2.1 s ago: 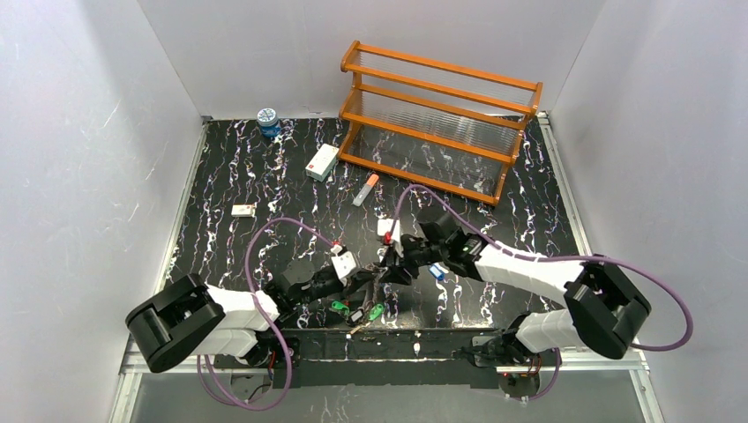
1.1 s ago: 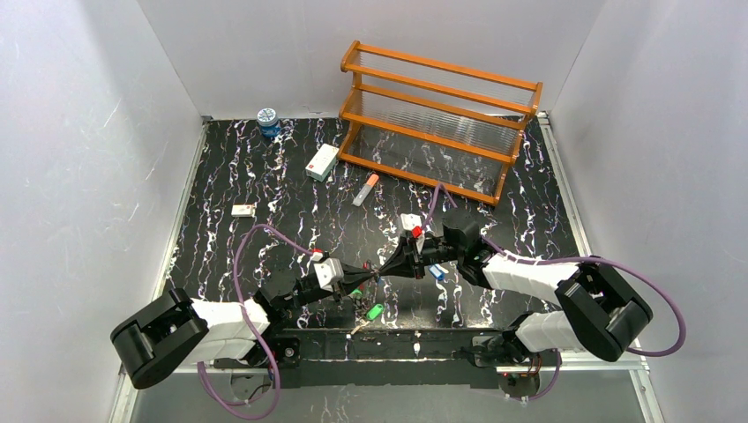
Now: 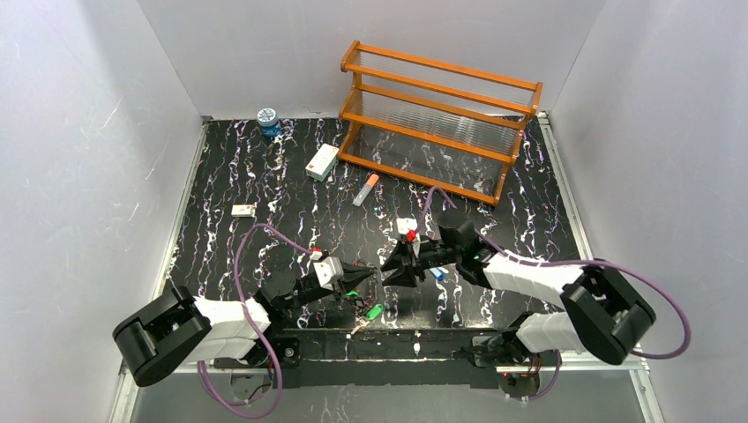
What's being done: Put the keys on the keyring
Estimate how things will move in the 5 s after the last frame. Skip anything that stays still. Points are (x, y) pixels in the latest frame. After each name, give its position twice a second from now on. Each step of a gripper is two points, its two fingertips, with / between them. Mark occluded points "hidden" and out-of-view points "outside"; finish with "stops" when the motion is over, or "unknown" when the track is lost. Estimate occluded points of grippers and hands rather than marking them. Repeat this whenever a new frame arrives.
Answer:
robot's right gripper: (381, 283)/(380, 270) (380, 280)/(378, 266) (375, 278)/(374, 268) (371, 273)/(371, 273) (371, 270)/(371, 270) (380, 273)/(380, 273) (380, 279)/(380, 279) (378, 281)/(378, 281) (381, 283)/(381, 272) (379, 276)/(378, 264) (374, 269)/(374, 269)

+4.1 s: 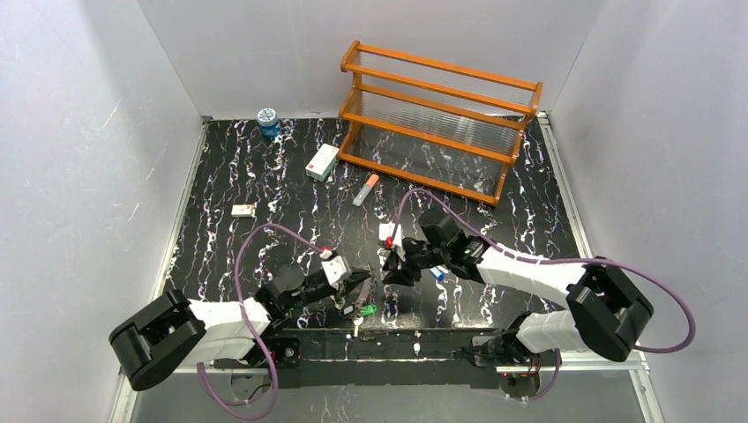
large metal keyring with red grip: (361, 291) (363, 287) (365, 284) (367, 281) (371, 298) (369, 302) (369, 304) (369, 303) (369, 299) stops
key with green tag: (366, 312) (372, 309) (378, 305) (384, 302) hidden hidden hidden hidden hidden (385, 307) (385, 307)
key with black tag: (348, 310) hidden hidden hidden (371, 321) (369, 324) (368, 326) (369, 324) (370, 319) (372, 314) (373, 312)
robot's left gripper: (371, 272)/(371, 274) (374, 265)/(375, 267) (374, 265)/(375, 267) (371, 265)/(375, 274) (370, 270)/(374, 279) (382, 277)/(384, 284) (385, 283)/(385, 286) (384, 284)/(384, 286) (373, 280)/(374, 281) (376, 272)/(377, 273) (376, 272)/(377, 273)
robot's right gripper: (381, 281)/(382, 269) (377, 275)/(376, 263) (374, 269)/(374, 269) (376, 262)/(376, 262) (388, 281)/(388, 281) (384, 283)/(384, 283) (385, 286)/(385, 286) (384, 287)/(384, 283) (388, 269)/(389, 257) (382, 273)/(382, 263) (381, 273)/(381, 273)

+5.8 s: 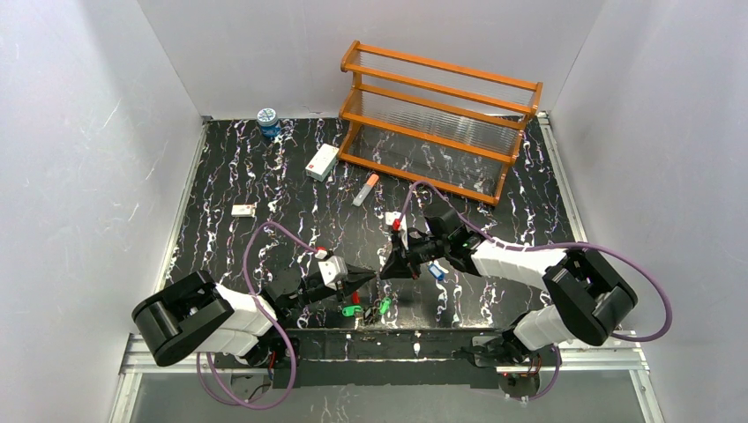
large metal keyring with red grip: (369, 294) (372, 293) (371, 292) (366, 292) (366, 291) (366, 291) (366, 291) (366, 286) (367, 275) stops
key with green tag: (352, 310) (354, 306) (355, 304) (351, 311) (351, 310) (351, 310) (351, 310) (349, 301) (345, 284) stops
key with black tag: (369, 313) (372, 311) (373, 307) (374, 303) (373, 301) (373, 301) (373, 301) (371, 295) (366, 280) stops
robot's left gripper: (376, 272)/(377, 274) (376, 271)/(377, 273) (374, 267)/(374, 269) (362, 240)/(383, 264) (336, 232)/(369, 240) (328, 254)/(361, 254) (338, 268)/(362, 263) (362, 258)/(371, 256) (371, 241)/(388, 239) (336, 256)/(356, 254) (335, 262)/(352, 259)
robot's right gripper: (379, 276)/(379, 276) (380, 276)/(380, 268) (388, 271)/(397, 247) (389, 257)/(408, 237) (397, 240)/(421, 227) (394, 255)/(417, 245) (384, 262)/(401, 254) (382, 277)/(386, 275) (381, 273)/(391, 269) (386, 273)/(393, 271) (375, 276)/(380, 275)

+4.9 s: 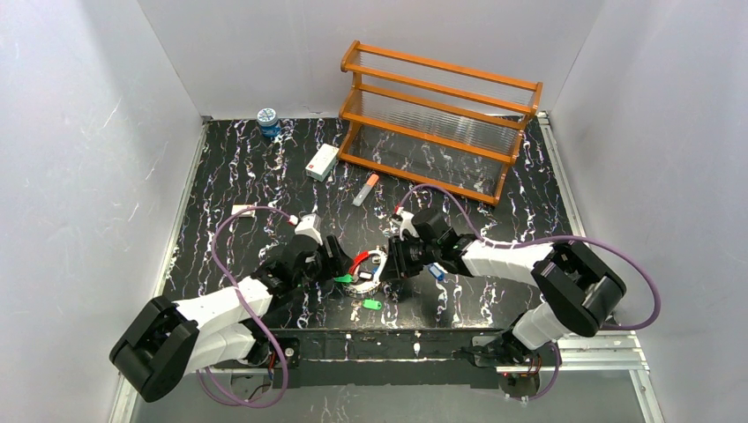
robot's right gripper: (380, 278)/(384, 277) (377, 279)/(383, 278) (382, 279)/(388, 277) (383, 274)/(388, 273) (386, 281)/(391, 280) (383, 283)/(384, 283) (375, 264)/(384, 258) (393, 281)/(393, 265) (392, 284)/(391, 273) (393, 295)/(391, 285) (393, 295)/(390, 285)

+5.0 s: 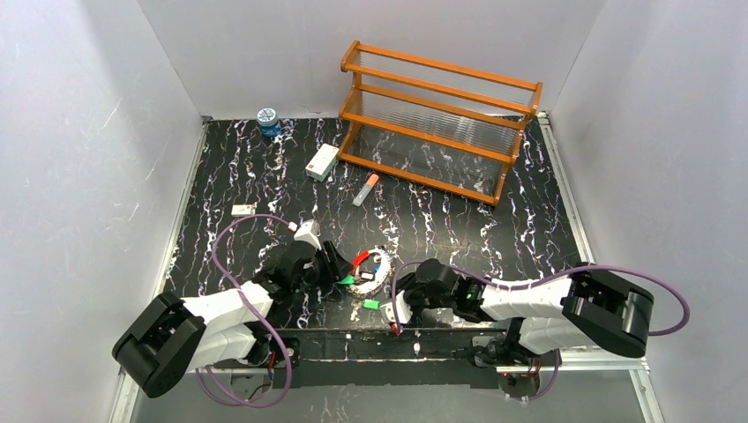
key with green tag: (370, 304) (370, 304) (370, 304) (370, 304) (356, 286) hidden hidden hidden hidden hidden hidden
key with green tag: (346, 280) (346, 280) (347, 279) (350, 275) (352, 271) stops
robot's left gripper: (339, 268)/(352, 265) (339, 268)/(352, 265) (339, 268)/(352, 265) (337, 269)/(350, 266) (334, 261)/(348, 260) (329, 260)/(343, 259) (329, 261)/(343, 260) (337, 263)/(349, 261) (355, 279)/(362, 279) stops
robot's right gripper: (393, 295)/(389, 285) (388, 286)/(384, 278) (382, 282)/(382, 281) (381, 282)/(381, 282) (368, 281)/(368, 281) (363, 282)/(363, 282) (373, 290)/(372, 283) (369, 285)/(369, 276) (372, 271)/(374, 260) stops

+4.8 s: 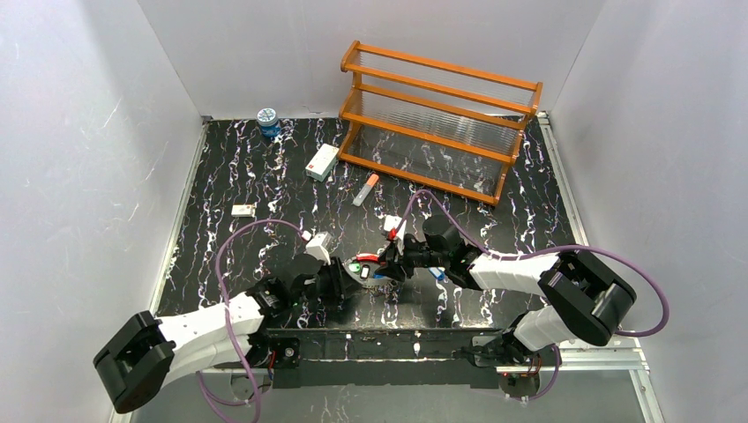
large metal keyring with red grip: (367, 272) (367, 272) (368, 271) (369, 270) (369, 270) (369, 269) (372, 269) (375, 276) (376, 288) (386, 293) (392, 294)
key with green tag: (355, 268) (355, 268) (357, 267) (358, 266) hidden hidden (348, 282) hidden hidden hidden hidden
key with blue tag: (379, 276) (379, 276) (380, 275) (381, 274) (381, 273) (381, 273) hidden hidden hidden (383, 303) (383, 302)
robot's left gripper: (354, 285)/(361, 285) (357, 287)/(364, 287) (359, 286)/(365, 286) (360, 276)/(366, 277) (361, 282)/(369, 283) (363, 281)/(368, 282) (365, 269)/(366, 270) (366, 261)/(367, 262) (369, 272)/(370, 274) (380, 279)/(381, 280) (382, 277)/(383, 278)
robot's right gripper: (374, 271)/(377, 259) (375, 272)/(378, 261) (376, 273)/(378, 261) (376, 273)/(379, 261) (376, 273)/(379, 262) (377, 273)/(380, 261) (377, 266)/(380, 254) (378, 264)/(378, 248) (376, 273)/(375, 259) (384, 280)/(384, 268) (382, 284)/(382, 276)

